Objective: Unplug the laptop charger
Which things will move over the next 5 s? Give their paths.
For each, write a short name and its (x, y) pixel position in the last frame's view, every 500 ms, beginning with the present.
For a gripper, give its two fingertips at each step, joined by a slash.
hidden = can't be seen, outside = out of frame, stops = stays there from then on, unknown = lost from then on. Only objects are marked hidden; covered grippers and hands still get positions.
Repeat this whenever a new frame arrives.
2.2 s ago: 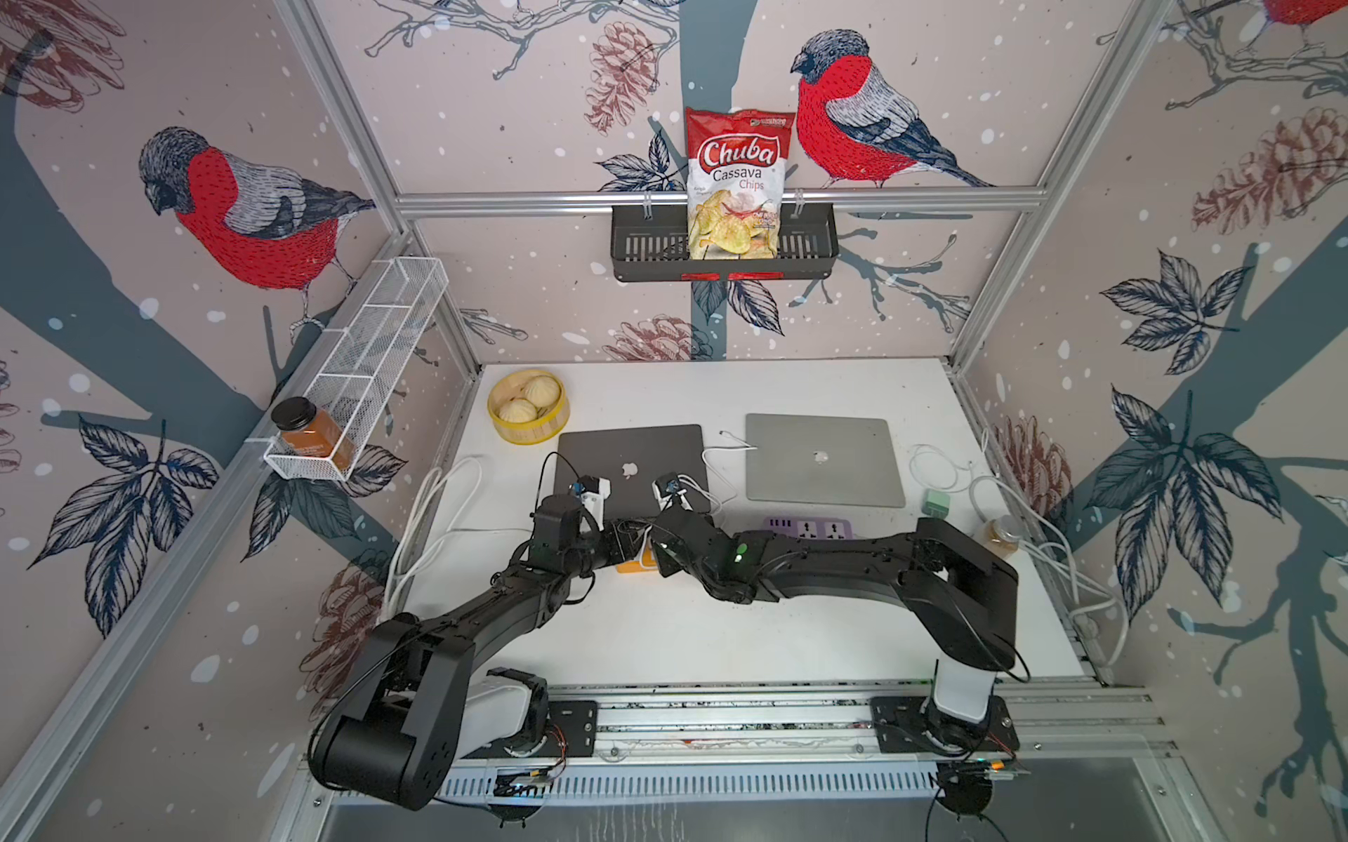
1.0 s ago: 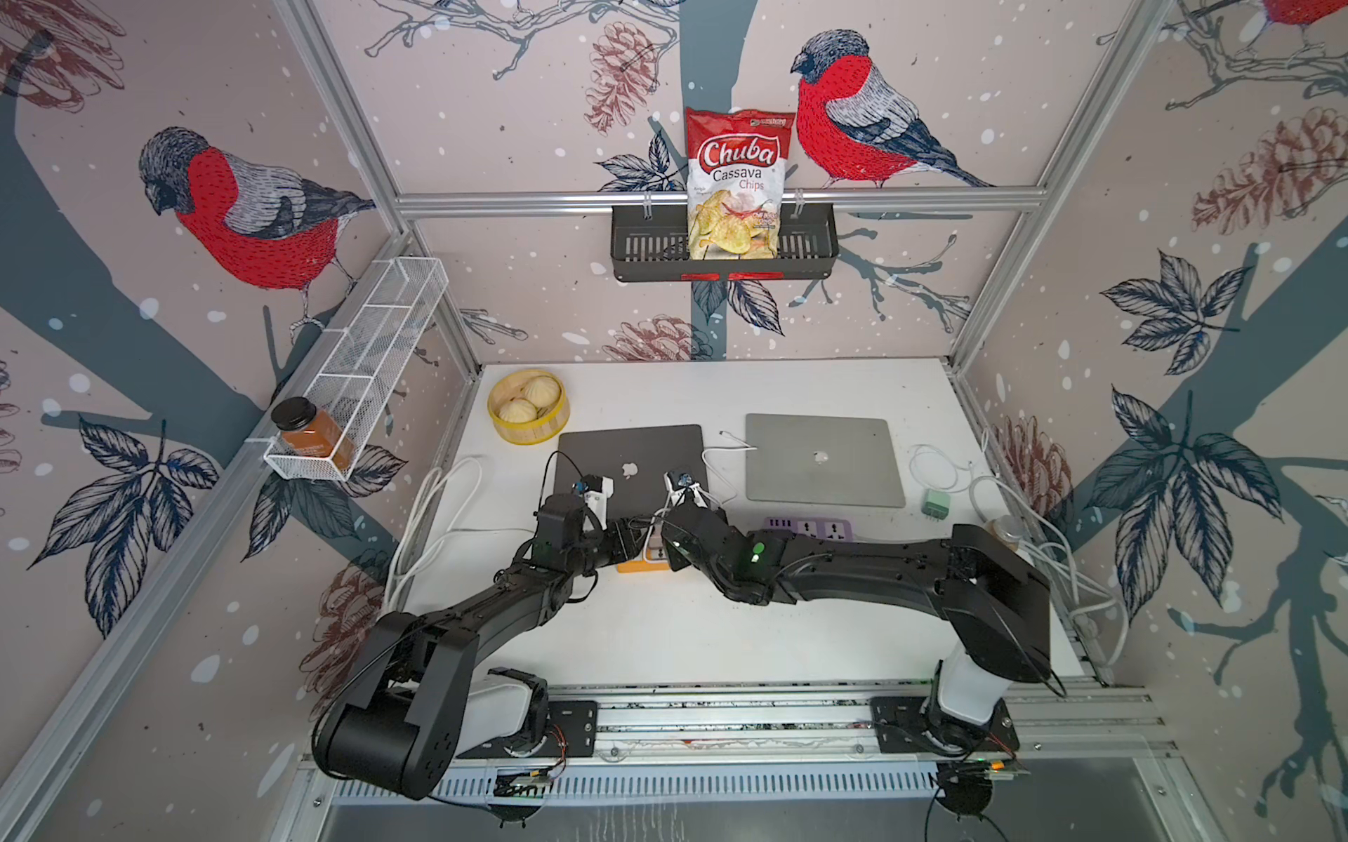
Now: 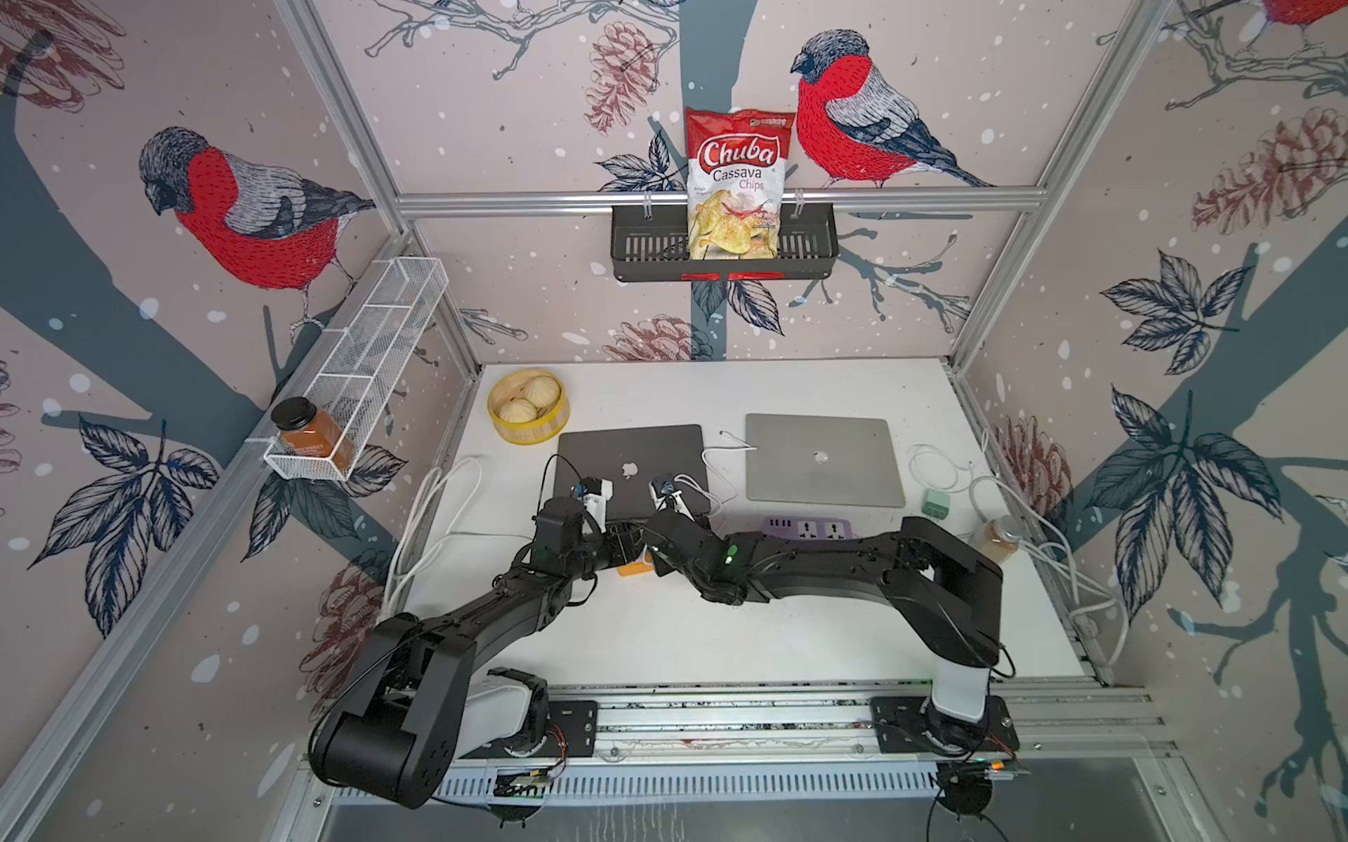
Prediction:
robot's right gripper: (658, 527)/(662, 525) (658, 528)/(662, 526) (651, 515)/(655, 513) (736, 420)/(740, 419) (729, 406)/(732, 405) (713, 444)/(729, 437) (712, 456)/(745, 443) (686, 535)/(714, 521) (689, 543)/(716, 533) stops

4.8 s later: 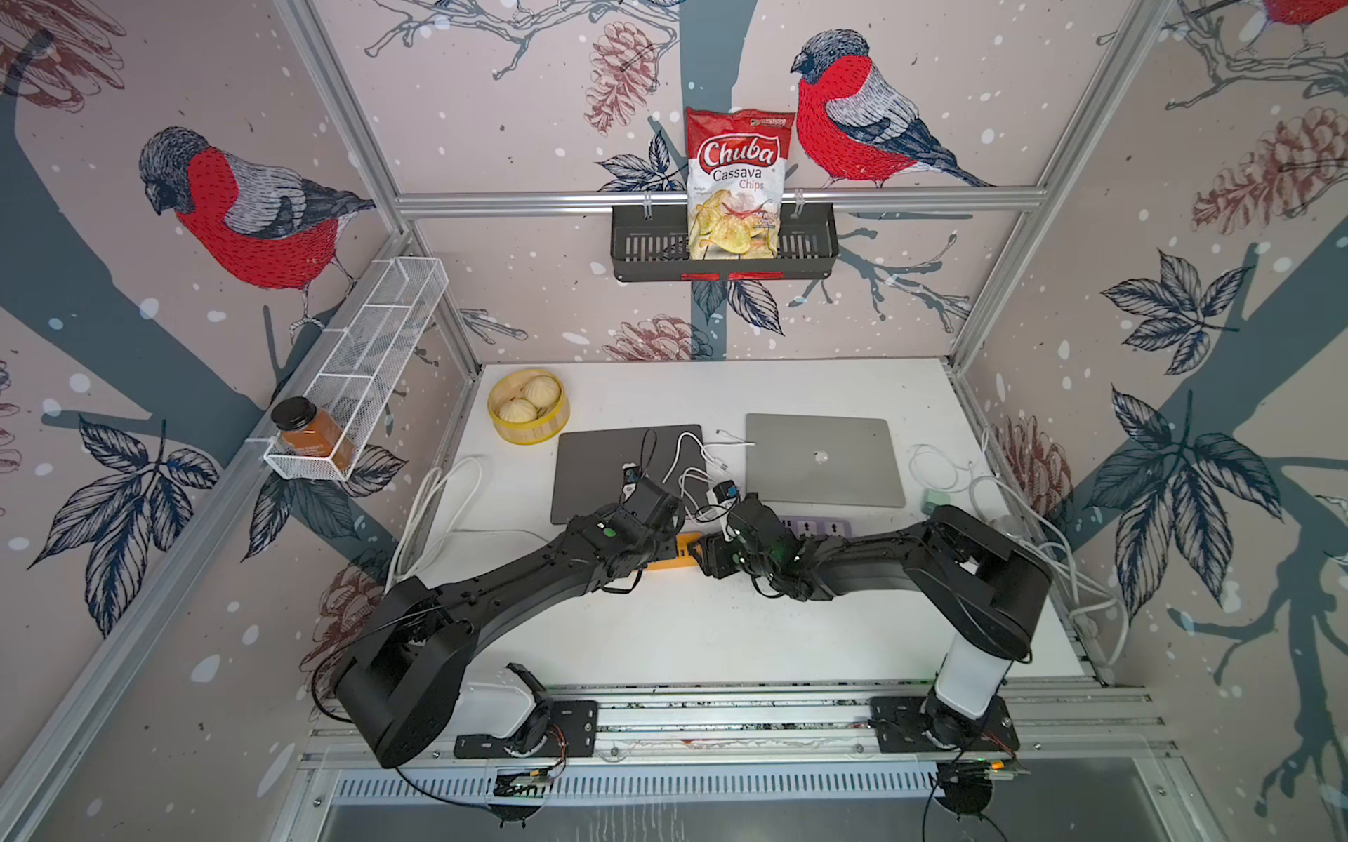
pink charger adapter: hidden hidden (670, 516) hidden hidden hidden hidden hidden hidden hidden (729, 549)
robot's left gripper: (646, 537)/(667, 533) (656, 534)/(657, 534) (619, 538)/(638, 533) (598, 537)/(624, 527) (604, 538)/(629, 529) (606, 543)/(629, 536) (610, 553)/(629, 547) (613, 552)/(632, 547) (610, 553)/(630, 547) (601, 540)/(624, 534) (588, 520)/(617, 514)
robot's right gripper: (690, 548)/(714, 539) (689, 552)/(713, 543) (685, 533)/(716, 521) (644, 520)/(681, 504) (656, 519)/(679, 510) (649, 523)/(670, 516) (644, 533)/(665, 525) (643, 535)/(664, 526) (655, 524)/(677, 516) (719, 553)/(740, 546) (719, 554)/(739, 548)

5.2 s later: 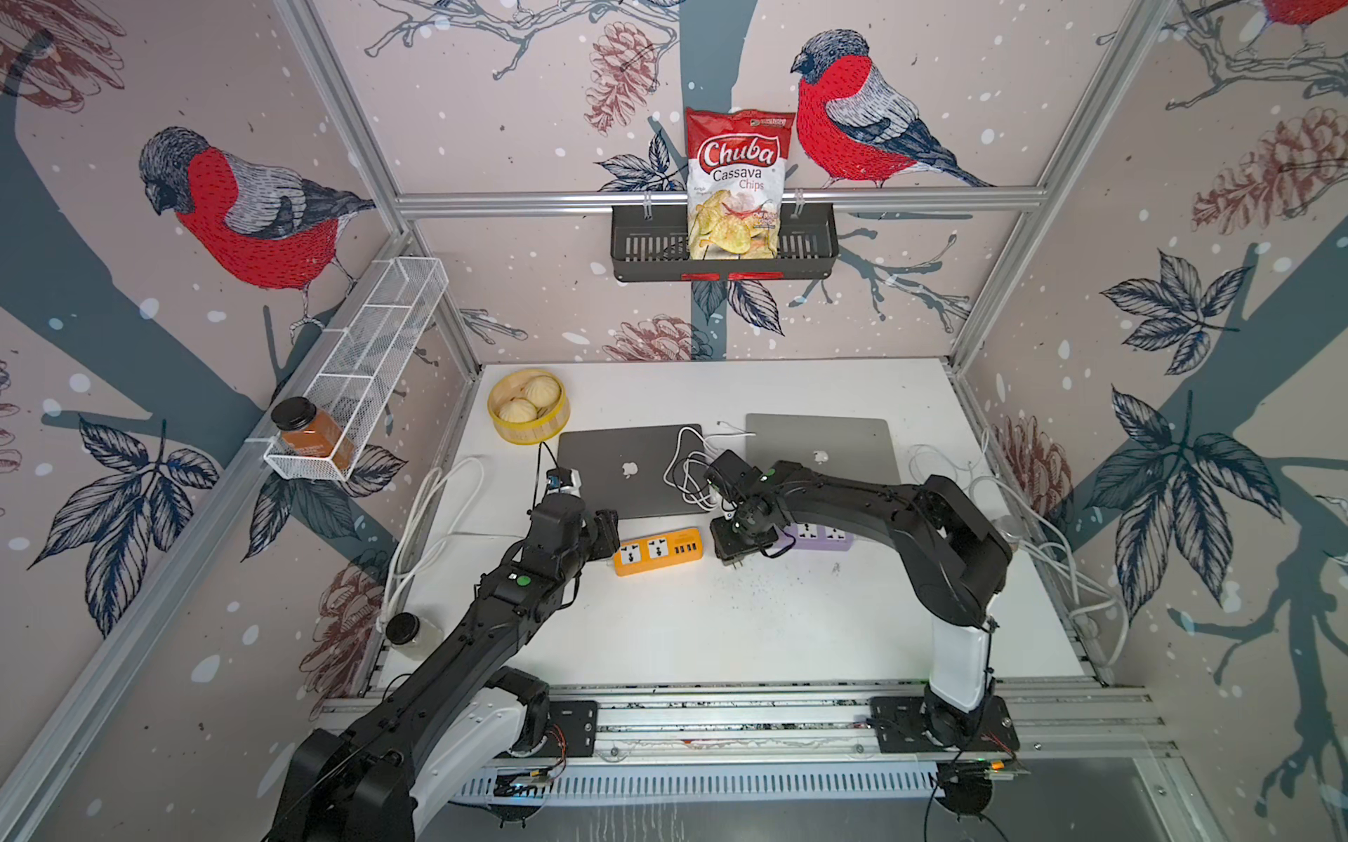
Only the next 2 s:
robot's left gripper: (584, 521)/(614, 514) (572, 500)/(611, 491) (513, 501)/(566, 492) (518, 485)/(570, 479) (517, 479)/(569, 473)
robot's right gripper: (717, 554)/(739, 547) (700, 494)/(746, 480) (863, 425)/(906, 433) (885, 458)/(934, 467) (884, 471)/(934, 476)

